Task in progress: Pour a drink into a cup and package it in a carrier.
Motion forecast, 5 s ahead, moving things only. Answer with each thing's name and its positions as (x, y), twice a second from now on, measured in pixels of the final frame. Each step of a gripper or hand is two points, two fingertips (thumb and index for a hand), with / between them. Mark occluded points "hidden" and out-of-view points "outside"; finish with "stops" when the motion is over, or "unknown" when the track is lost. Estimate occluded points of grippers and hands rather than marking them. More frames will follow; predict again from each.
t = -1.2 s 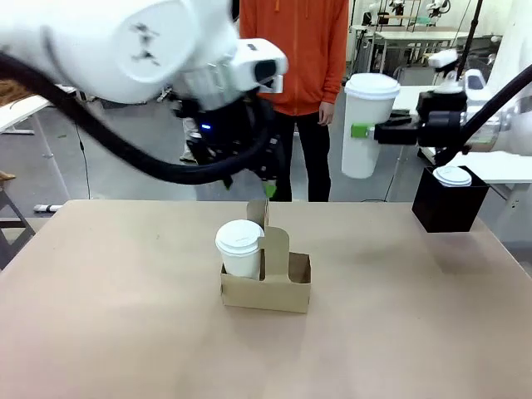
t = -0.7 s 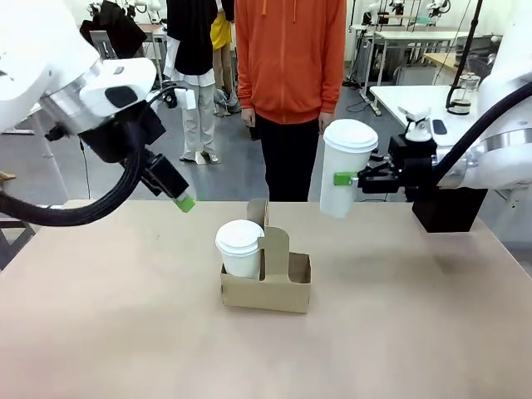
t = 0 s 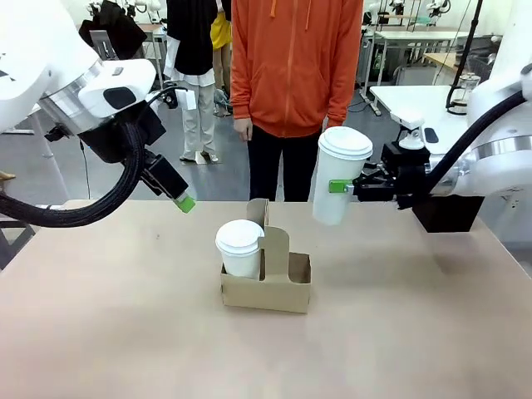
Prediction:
white lidded paper cup: (338, 175) (310, 208) (299, 228) (301, 241) (302, 250) (301, 255) (300, 259) stops
hand on the left: (250, 139)/(246, 141) (229, 163)/(224, 166) (225, 175)/(220, 180) (226, 192)/(220, 197) (226, 202)/(221, 207) (227, 203)/(221, 208) (227, 204)/(222, 209) (229, 204)/(224, 209) (234, 203)/(228, 208) (236, 201)/(230, 206) (237, 200)/(231, 204)
hand on the right: (324, 133)/(327, 138) (314, 155)/(318, 159) (318, 173)/(321, 176) (324, 183)/(328, 187) (328, 190)/(332, 194) (330, 194)/(334, 197) (331, 198)/(336, 200) (334, 201)/(339, 203) (338, 201)/(343, 204) stops
robot's left gripper: (189, 207)/(165, 190) (168, 222)/(153, 199) (165, 217)/(153, 192) stops
robot's right gripper: (320, 169)/(328, 185) (290, 199)/(305, 217) (277, 222)/(295, 240) (278, 236)/(296, 254) (280, 254)/(299, 272) (279, 258)/(302, 280) (285, 251)/(308, 275) (330, 220)/(349, 243) (426, 211)/(427, 224) (460, 227)/(452, 236) (459, 227)/(451, 236)

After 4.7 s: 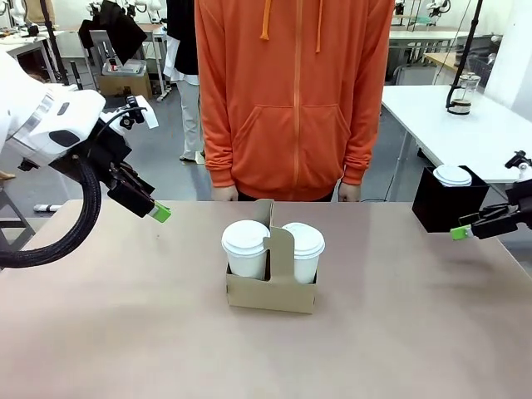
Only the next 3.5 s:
white lidded paper cup: (300, 262) (300, 262) (301, 262) (324, 236) (379, 173) (435, 111) (464, 97) (472, 100)
white lidded paper cup: (249, 259) (249, 259) (249, 259) (282, 234) (364, 175) (446, 116) (485, 99) (493, 101)
brown cardboard cup carrier: (271, 268) (271, 268) (272, 268) (300, 242) (367, 181) (435, 120) (474, 102) (482, 103)
hand on the left: (237, 201)/(231, 206) (245, 188)/(239, 194) (265, 189)/(258, 196) (306, 196)/(298, 202) (379, 140)/(373, 146) (452, 85)/(448, 90) (498, 70)/(493, 76) (513, 65)/(506, 71)
hand on the right: (340, 201)/(345, 204) (338, 201)/(344, 203) (337, 194)/(339, 197) (334, 185)/(332, 190) outside outside outside outside

